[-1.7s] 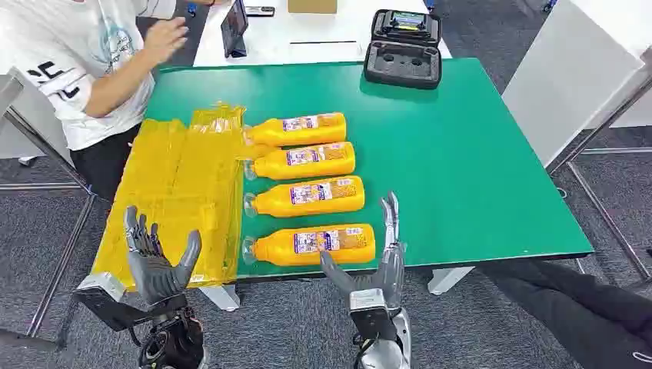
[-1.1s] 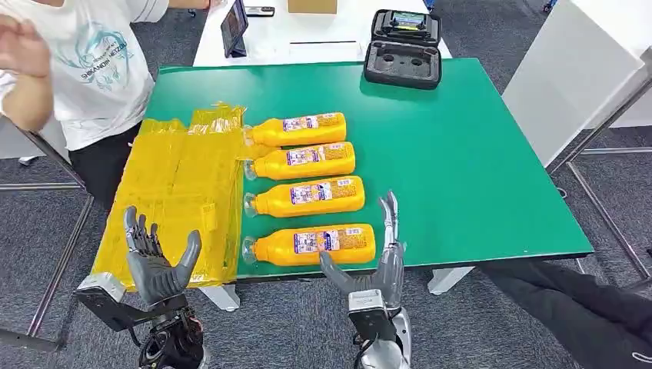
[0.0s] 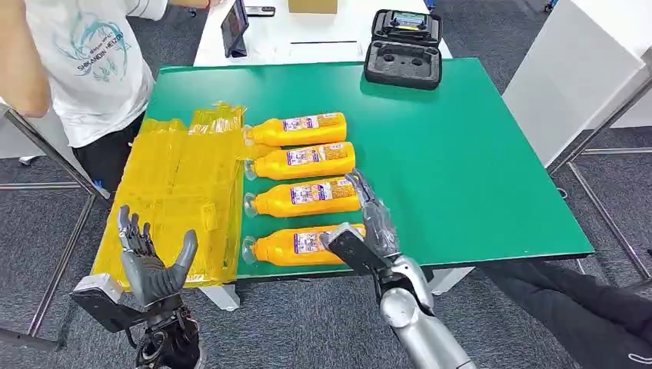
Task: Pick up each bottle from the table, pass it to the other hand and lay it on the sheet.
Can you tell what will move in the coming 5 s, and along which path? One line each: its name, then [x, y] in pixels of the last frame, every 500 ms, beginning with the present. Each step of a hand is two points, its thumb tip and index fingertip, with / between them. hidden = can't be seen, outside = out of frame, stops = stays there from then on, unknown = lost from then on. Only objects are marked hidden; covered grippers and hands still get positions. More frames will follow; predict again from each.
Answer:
left robot hand: [191, 231]/[124, 207] [194, 223]/[127, 198] [198, 215]/[130, 188] [199, 210]/[131, 184] [197, 213]/[131, 188] [193, 217]/[127, 193] [190, 220]/[123, 198] [187, 223]/[120, 202] stops
right robot hand: [323, 237]/[352, 172] [323, 241]/[346, 177] [324, 245]/[339, 182] [321, 241]/[328, 176] [327, 235]/[322, 173] [328, 243]/[313, 184] [332, 254]/[312, 195] [336, 263]/[314, 205] [338, 266]/[317, 210] [346, 274]/[320, 221] [346, 272]/[323, 221]
human hand on the right: [211, 8]/[220, 2] [211, 9]/[220, 2] [211, 9]/[220, 2] [211, 9]/[220, 2] [209, 17]/[221, 6] [206, 21]/[215, 7] [206, 21]/[214, 7] [205, 21]/[213, 6] [204, 20]/[211, 5] [215, 32]/[226, 19] [217, 30]/[229, 17]

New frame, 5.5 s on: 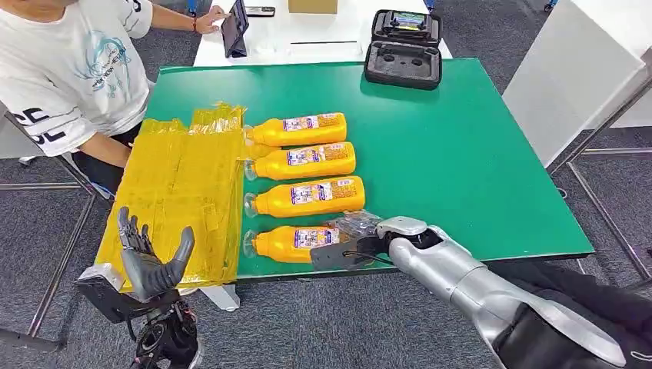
orange detergent bottle: [311, 244] [298, 229] [273, 191] [272, 203] [270, 216] [263, 231] [250, 251] [248, 253] [253, 255] [251, 253] [235, 244]
left robot hand: [187, 228]/[124, 208] [186, 229]/[122, 210] [191, 230]/[132, 207] [223, 240]/[174, 205] [255, 250]/[215, 202] [264, 259]/[225, 209] [253, 253]/[222, 202] [247, 248]/[216, 198] [253, 250]/[225, 206] [252, 247]/[225, 208] [235, 236]/[207, 199]
right robot hand: [344, 268]/[329, 221] [336, 257]/[321, 210] [300, 233]/[302, 176] [296, 250]/[302, 193] [292, 266]/[302, 210] [286, 281]/[295, 224] [283, 294]/[281, 238] [282, 296]/[277, 240] [285, 300]/[281, 242] [290, 297]/[285, 240] [296, 283]/[288, 228]

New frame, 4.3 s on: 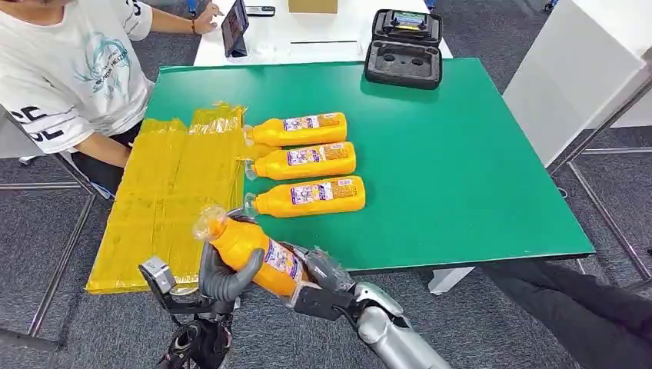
orange detergent bottle: [257, 257] [241, 248] [226, 239] [211, 230] [174, 206] [149, 186] [168, 188] [155, 205] [142, 228] [138, 237] [138, 238]
left robot hand: [259, 252]/[232, 212] [241, 241]/[214, 203] [224, 229]/[196, 194] [207, 218]/[178, 184] [188, 197]/[140, 176] [178, 184]/[123, 167] [198, 200]/[177, 159] [190, 219]/[193, 179] [183, 243]/[190, 203] [180, 253]/[189, 213] [183, 252]/[192, 210]
right robot hand: [287, 303]/[284, 245] [293, 288]/[287, 232] [300, 274]/[289, 220] [306, 260]/[291, 208] [316, 257]/[316, 194] [322, 256]/[339, 184] [315, 265]/[352, 187] [314, 267]/[351, 189] [311, 265]/[348, 185] [308, 256]/[344, 176] [305, 252]/[339, 174]

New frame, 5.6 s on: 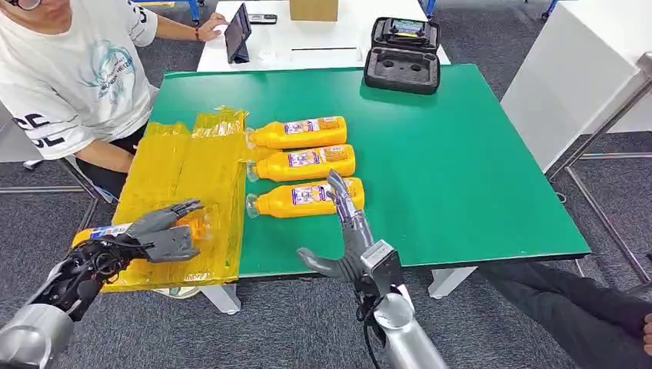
orange detergent bottle: [140, 240] [146, 242] [142, 242] [142, 241] [142, 241] [147, 217] [170, 120] [177, 113] stops
orange detergent bottle: [308, 198] [308, 198] [308, 199] [314, 210] [322, 234] [321, 232] stops
left robot hand: [192, 251]/[198, 202] [192, 224]/[202, 188] [179, 196]/[155, 146] [139, 171]/[68, 119] [152, 197]/[92, 183] [169, 210]/[103, 193] [172, 213]/[107, 198] [174, 217]/[109, 201] stops
right robot hand: [300, 251]/[331, 171] [298, 255]/[330, 178] [292, 256]/[323, 180] [293, 248]/[321, 175] [326, 220]/[350, 152] [323, 236]/[331, 172] [331, 252]/[327, 192] [338, 253]/[330, 196] [341, 252]/[334, 195] [347, 251]/[342, 195] [348, 248]/[341, 203]
human hand on the right: [219, 34]/[227, 22] [219, 31]/[227, 20] [207, 49]/[218, 52] [289, 190]/[288, 210] [256, 203]/[255, 214] [166, 204]/[151, 218] [181, 112]/[171, 123] [172, 105]/[162, 110] [110, 116]/[104, 126] [124, 122]/[118, 133] [121, 122]/[114, 133]
second person's hand: [650, 315]/[645, 320] [644, 283]/[632, 293] [648, 286]/[640, 296] outside outside outside outside outside outside outside outside

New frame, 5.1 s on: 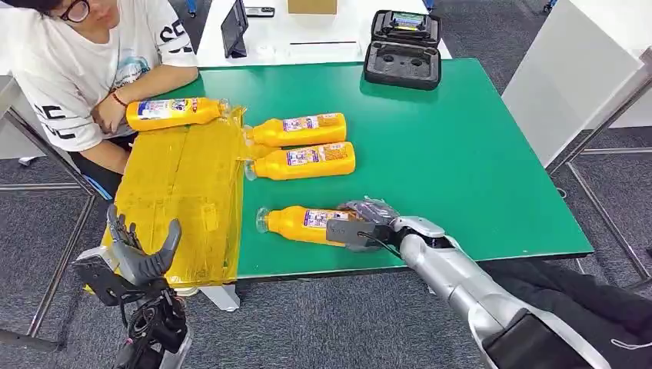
orange detergent bottle: [321, 226] [303, 205] [288, 211] [276, 216] [265, 224] [261, 226] [261, 227] [258, 229] [252, 229] [223, 217] [183, 188]
left robot hand: [174, 221]/[112, 206] [176, 224]/[120, 211] [206, 225]/[156, 200] [231, 227]/[187, 190] [255, 232]/[216, 188] [275, 239]/[238, 191] [280, 240]/[258, 200] [276, 239]/[264, 206] [271, 235]/[258, 204] [246, 218]/[229, 191] [208, 191]/[179, 159]
right robot hand: [348, 248]/[341, 205] [336, 234]/[329, 189] [319, 247]/[318, 199] [304, 259]/[308, 207] [294, 267]/[299, 215] [287, 270]/[295, 219] [284, 273]/[293, 222] [280, 274]/[288, 223] [280, 273]/[291, 211] [297, 258]/[298, 196] [312, 238]/[316, 171]
human hand on the right: [120, 122]/[113, 133] [121, 121]/[115, 132] [123, 122]/[118, 132] [125, 122]/[120, 133] [125, 123]/[120, 133] [119, 111]/[111, 119] [157, 74]/[147, 81] [185, 55]/[175, 63] [182, 61]/[172, 67] [182, 65]/[171, 72] [179, 66]/[169, 74]

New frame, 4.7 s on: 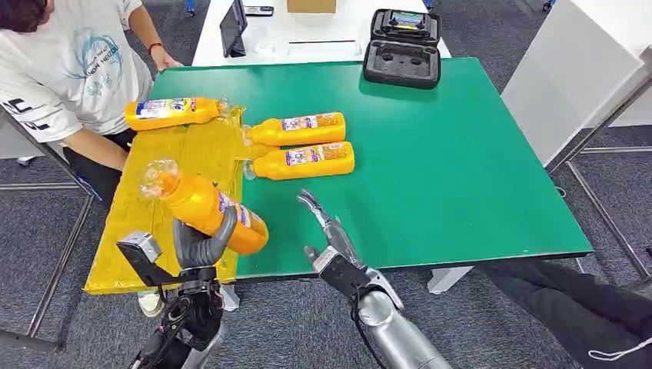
orange detergent bottle: [206, 209] [168, 173] [162, 163] [185, 192] [183, 212] [168, 215] [164, 216] [166, 220] [166, 221] [173, 225] [180, 228]
left robot hand: [231, 209]/[212, 184] [193, 179]/[157, 142] [185, 181]/[158, 131] [203, 212]/[201, 168] [201, 229]/[207, 194] [191, 233]/[196, 199] [186, 234]/[192, 200] [189, 245]/[196, 191] [191, 239]/[198, 191] [191, 201]/[181, 151] [192, 164]/[164, 112]
right robot hand: [308, 249]/[302, 191] [314, 231]/[326, 158] [303, 230]/[334, 145] [276, 236]/[310, 141] [260, 241]/[286, 144] [256, 246]/[278, 149] [255, 251]/[273, 156] [257, 248]/[277, 155] [260, 246]/[282, 157] [264, 247]/[287, 163] [268, 249]/[292, 168]
human hand on the right: [182, 66]/[171, 73] [177, 66]/[168, 74] [175, 66]/[167, 74] [174, 64]/[166, 71] [181, 59]/[178, 66] [188, 59]/[184, 66] [177, 64]/[167, 70] [175, 66]/[166, 72] [178, 66]/[168, 72] [231, 112]/[223, 123] [284, 157]/[278, 174]
second person's hand: outside outside [649, 300]/[640, 307] [647, 300]/[638, 308] [639, 298]/[628, 308] [629, 300]/[617, 311] [622, 304]/[608, 315] [626, 304]/[611, 312] [646, 300]/[636, 305] [645, 281]/[634, 289] [644, 263]/[632, 274]

